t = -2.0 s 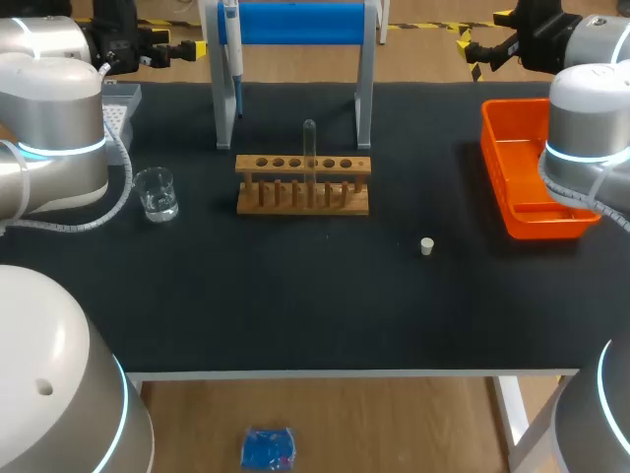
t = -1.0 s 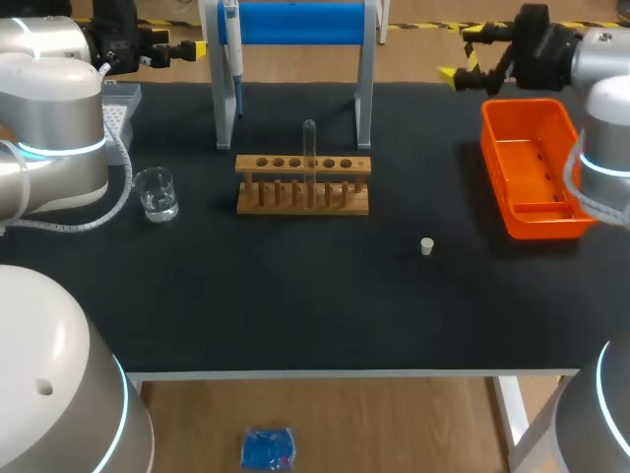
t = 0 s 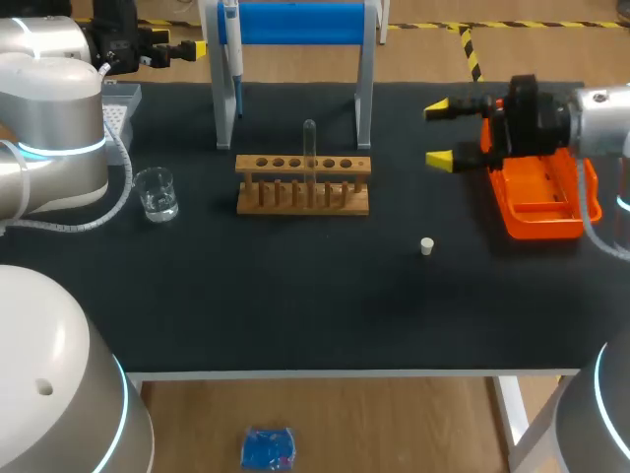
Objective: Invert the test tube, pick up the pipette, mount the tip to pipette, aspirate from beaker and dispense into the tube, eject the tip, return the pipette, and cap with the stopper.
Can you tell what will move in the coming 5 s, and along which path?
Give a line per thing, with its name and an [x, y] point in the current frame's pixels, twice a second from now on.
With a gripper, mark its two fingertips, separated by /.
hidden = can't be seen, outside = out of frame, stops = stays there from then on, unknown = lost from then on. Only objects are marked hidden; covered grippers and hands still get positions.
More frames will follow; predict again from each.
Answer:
robot's left gripper: [170, 35]/[202, 45] [170, 35]/[202, 45] [182, 34]/[213, 48] [215, 59]/[242, 87] [228, 107]/[252, 138] [232, 126]/[258, 155] stops
robot's right gripper: [424, 155]/[422, 115] [399, 167]/[398, 128] [399, 167]/[398, 128] [399, 167]/[398, 128] [399, 167]/[398, 128] [399, 167]/[398, 128] [399, 167]/[398, 128] [391, 163]/[389, 124] [358, 145]/[355, 107] [335, 145]/[329, 112] [320, 151]/[314, 120]

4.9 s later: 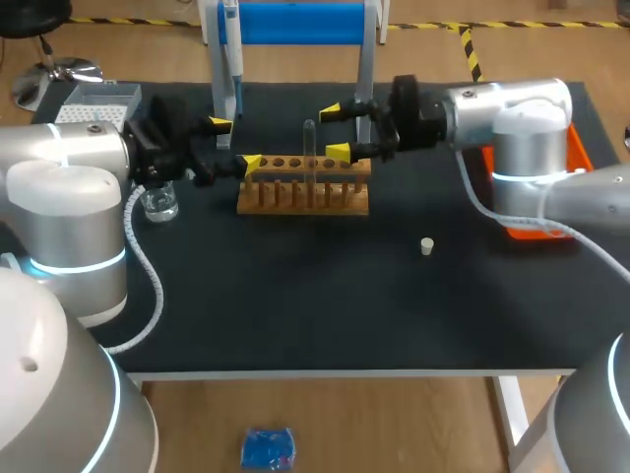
clear glass test tube: [310, 162] [310, 162] [310, 162] [310, 161] [309, 158] [310, 153] [311, 145] [311, 138] [313, 130] [321, 119] [330, 123]
robot's right gripper: [323, 150]/[316, 119] [310, 153]/[305, 122] [301, 155]/[297, 124] [295, 151]/[293, 129] [295, 142]/[294, 135] [296, 136]/[295, 129] [296, 127]/[296, 120] [296, 117]/[296, 109] [298, 106]/[298, 99] [305, 97]/[305, 90] [310, 98]/[310, 91]

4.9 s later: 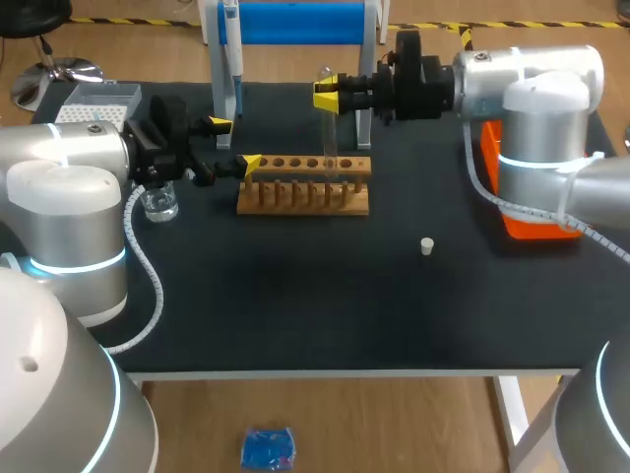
clear glass test tube: [329, 123] [334, 124] [337, 128] [341, 133] [345, 137] [351, 137] stops
robot's left gripper: [233, 127]/[258, 156] [233, 127]/[258, 156] [233, 127]/[258, 156] [233, 127]/[258, 156] [233, 127]/[258, 156] [233, 127]/[258, 156] [233, 127]/[258, 156] [238, 123]/[263, 155] [251, 115]/[269, 163] [251, 105]/[265, 161] [274, 110]/[282, 166]
robot's right gripper: [310, 98]/[310, 91] [316, 96]/[316, 91] [315, 90]/[316, 92] [315, 98]/[316, 104] [322, 100]/[322, 109] [327, 103]/[327, 113] stops

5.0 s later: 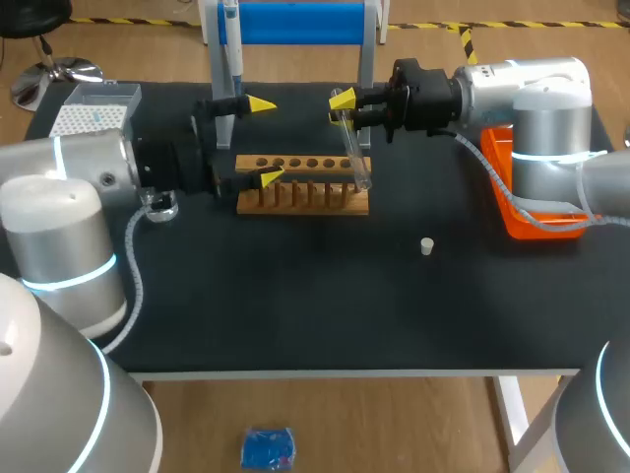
robot's left gripper: [274, 110]/[282, 166] [314, 123]/[312, 172] [346, 129]/[339, 177] [350, 126]/[345, 175] [363, 134]/[351, 173] [372, 136]/[364, 176] [380, 153]/[376, 171] [375, 158]/[373, 171] stops
robot's right gripper: [326, 106]/[326, 115] [326, 106]/[326, 115] [326, 106]/[326, 115] [326, 106]/[326, 115] [326, 106]/[326, 115] [326, 106]/[326, 115] [326, 106]/[326, 115] [326, 106]/[326, 115] [326, 107]/[326, 116] [327, 91]/[325, 129] [333, 86]/[329, 126]

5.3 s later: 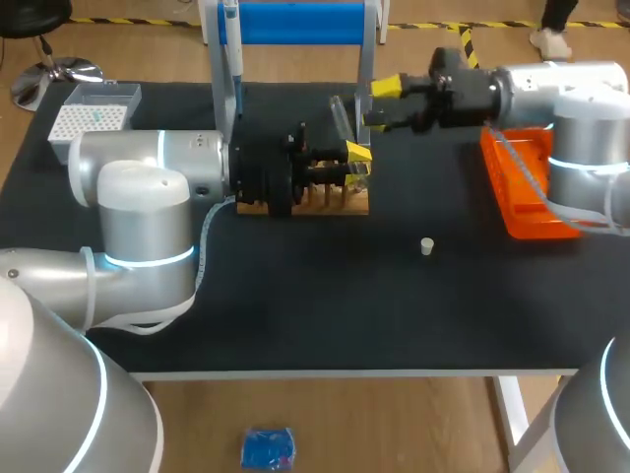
clear glass test tube: [348, 143] [348, 143] [348, 143] [348, 143] [348, 143] [348, 143] [345, 140] [338, 133] [330, 111] [330, 109] [323, 115]
robot's left gripper: [371, 160]/[370, 170] [371, 160]/[370, 170] [371, 160]/[370, 170] [371, 160]/[370, 170] [371, 160]/[370, 170] [371, 160]/[370, 170] [372, 160]/[370, 170] [361, 140]/[360, 152] [348, 102]/[349, 115] [348, 101]/[349, 113] [341, 85]/[344, 96]
robot's right gripper: [368, 91]/[358, 118] [392, 117]/[383, 117] [390, 129]/[383, 104] [394, 156]/[386, 113] [403, 167]/[393, 128] [396, 165]/[390, 126] stops

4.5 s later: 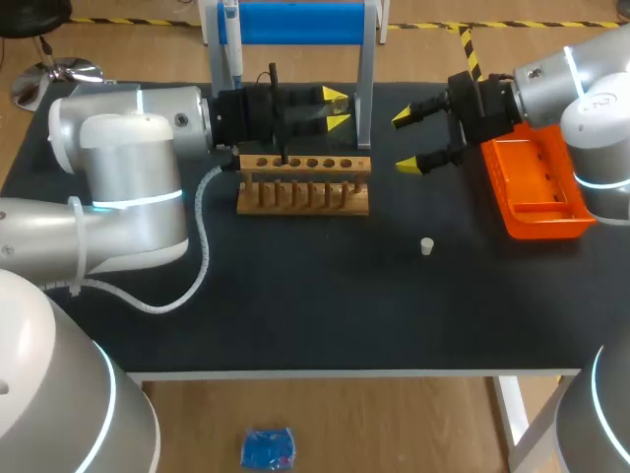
clear glass test tube: [330, 109] [323, 115] [318, 120] [319, 121] [316, 118] [310, 111] [307, 105] [309, 104] [311, 108] [310, 112] [309, 115]
robot's left gripper: [348, 101]/[349, 113] [341, 85]/[344, 96] [331, 83]/[336, 91] [330, 82]/[335, 89] [329, 82]/[334, 89] [322, 74]/[327, 81] [318, 70]/[321, 77] [321, 71]/[323, 78] [323, 77]/[324, 84] [320, 81]/[322, 88] [318, 83]/[320, 89]

